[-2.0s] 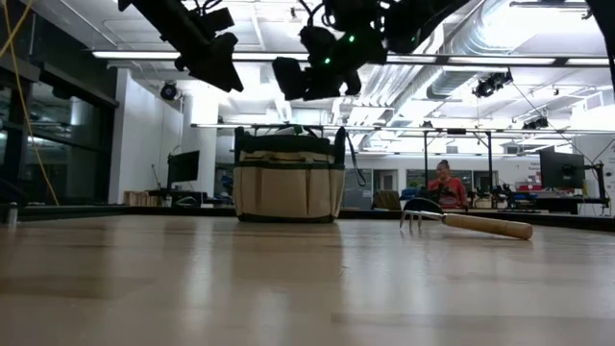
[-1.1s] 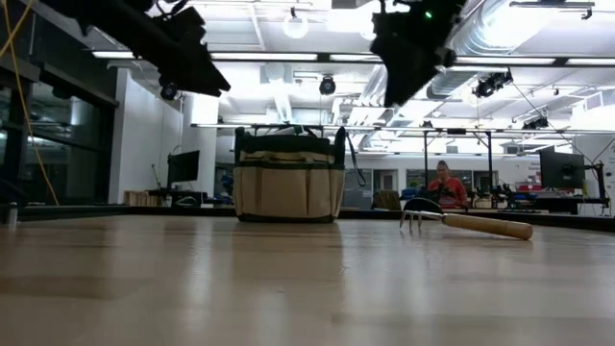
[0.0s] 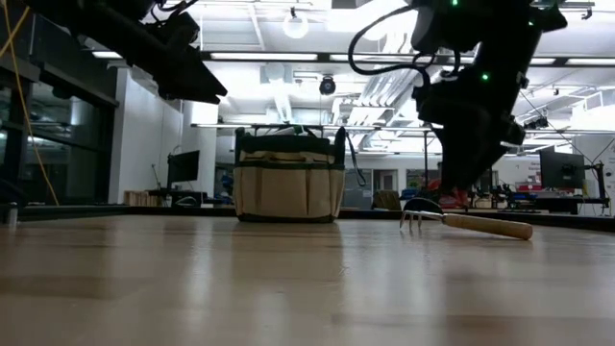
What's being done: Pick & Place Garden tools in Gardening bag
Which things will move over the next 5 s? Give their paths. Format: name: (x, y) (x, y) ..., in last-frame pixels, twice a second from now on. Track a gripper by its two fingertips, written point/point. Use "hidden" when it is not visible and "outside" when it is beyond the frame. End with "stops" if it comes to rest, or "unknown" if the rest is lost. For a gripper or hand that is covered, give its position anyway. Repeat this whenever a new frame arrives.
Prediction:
wooden-handled hand cultivator: (471, 225) (471, 225) (471, 225) (471, 225) (471, 225) (473, 225) (470, 210) (430, 135) (393, 104) (353, 64) (317, 47)
robot's left gripper: (220, 101)/(226, 94) (221, 101)/(226, 93) (221, 101)/(226, 93) (220, 102)/(226, 94) (220, 102)/(226, 94) (220, 102)/(226, 94) (227, 93)/(229, 81) (234, 79)/(233, 62) (253, 79)/(252, 57) (271, 48)/(270, 31) (283, 26)/(287, 26)
robot's right gripper: (446, 191)/(459, 190) (461, 210)/(476, 210) (486, 218)/(501, 219) (501, 232)/(515, 229) (506, 241)/(519, 238) (509, 240)/(513, 238) (519, 227)/(519, 225) (487, 131)/(482, 129) (432, 84)/(427, 81) (384, 52)/(380, 47) (348, 32)/(344, 27)

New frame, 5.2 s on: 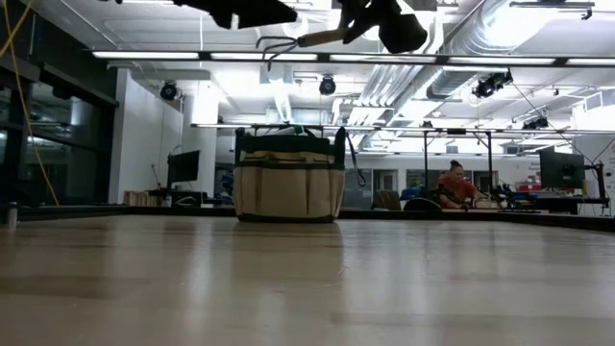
wooden-handled hand cultivator: (304, 42) (302, 44) (301, 48) (299, 52) (300, 54) (303, 55) (300, 32) (294, 15) (277, 17) (268, 16) (268, 14)
robot's left gripper: (290, 13)/(295, 18) (316, 34)/(326, 50) (321, 37)/(332, 52) (326, 46)/(329, 51) (325, 49)/(327, 53) (324, 51)/(328, 54) (350, 6)/(354, 7) outside outside outside outside
robot's right gripper: (346, 39)/(343, 33) (343, 47)/(341, 42) (342, 50)/(340, 46) (343, 57)/(341, 53) (344, 59)/(340, 50) (374, 53)/(372, 44) (404, 24)/(402, 20) outside outside outside outside

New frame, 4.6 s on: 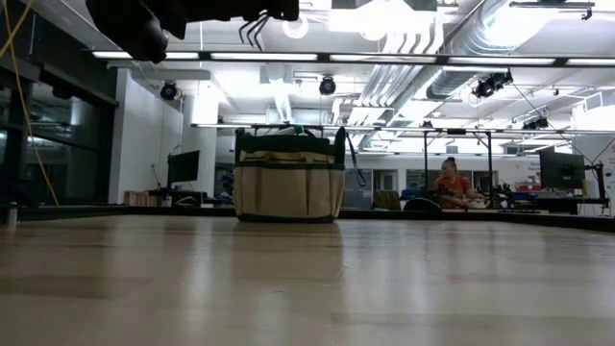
wooden-handled hand cultivator: (268, 15) (268, 13) (269, 12) (271, 13) (273, 14) (275, 14) (278, 13) (280, 12) (281, 12) (286, 27) (292, 41)
robot's left gripper: outside outside outside outside outside outside outside outside outside outside (297, 17)/(309, 20)

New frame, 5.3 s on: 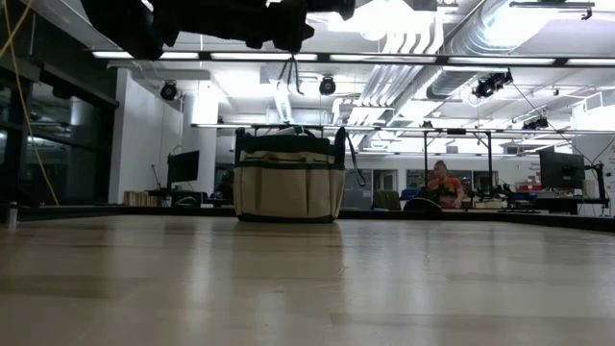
wooden-handled hand cultivator: (295, 50) (297, 52) (295, 53) (289, 61) (284, 62) (282, 68) (283, 88) (286, 112) (287, 127) stops
robot's left gripper: (299, 28)/(312, 30) (296, 21)/(311, 20) (301, 26)/(308, 25) (294, 28)/(307, 27) (292, 32)/(298, 31) (289, 36)/(295, 36) (290, 61)/(296, 61) (292, 75)/(298, 74) (289, 108)/(295, 107) (282, 101)/(288, 100) (285, 103)/(291, 102)
robot's right gripper: (287, 4)/(289, 7) (289, 8)/(291, 11) (290, 10)/(292, 13) (283, 24)/(285, 27) (280, 25)/(282, 28) (283, 25)/(292, 34) (322, 28)/(331, 38) (347, 33)/(356, 41) (355, 46)/(364, 51) stops

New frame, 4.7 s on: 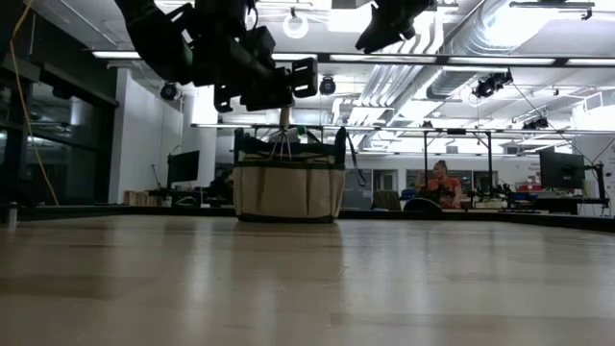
wooden-handled hand cultivator: (284, 126) (287, 123) (290, 128) (294, 138) (293, 147) (289, 155) (287, 161) (287, 159) (287, 156) stops
robot's left gripper: (285, 104)/(290, 103) (287, 101)/(293, 100) (290, 105)/(296, 104) (298, 111)/(304, 111) (294, 119)/(300, 119) (291, 126)/(297, 126) (291, 133)/(297, 134) (285, 127)/(302, 128) (285, 117)/(303, 118) (287, 112)/(300, 113) (295, 106)/(302, 106)

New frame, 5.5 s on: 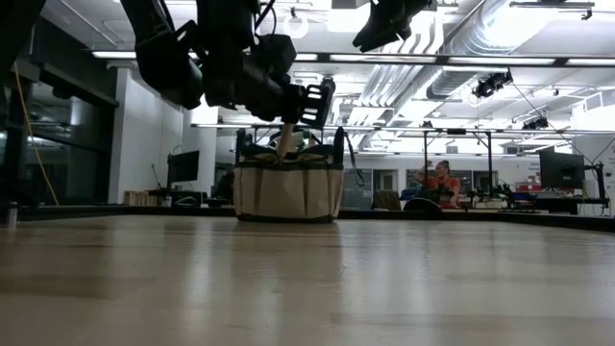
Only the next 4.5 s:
robot's left gripper: (292, 111)/(299, 112) (292, 127)/(298, 128) (285, 107)/(296, 109) (280, 92)/(289, 94) (283, 76)/(283, 76) (283, 95)/(283, 95) (284, 103)/(284, 103) (279, 115)/(279, 115) (281, 116)/(281, 116) (275, 88)/(275, 88)
robot's right gripper: (354, 46)/(361, 50) (354, 46)/(361, 50) (354, 46)/(361, 51) (355, 46)/(361, 51) (359, 52)/(366, 57) (365, 57)/(368, 66) (375, 80)/(377, 88) (390, 70)/(393, 79) (389, 77)/(391, 87) (349, 79)/(355, 85)

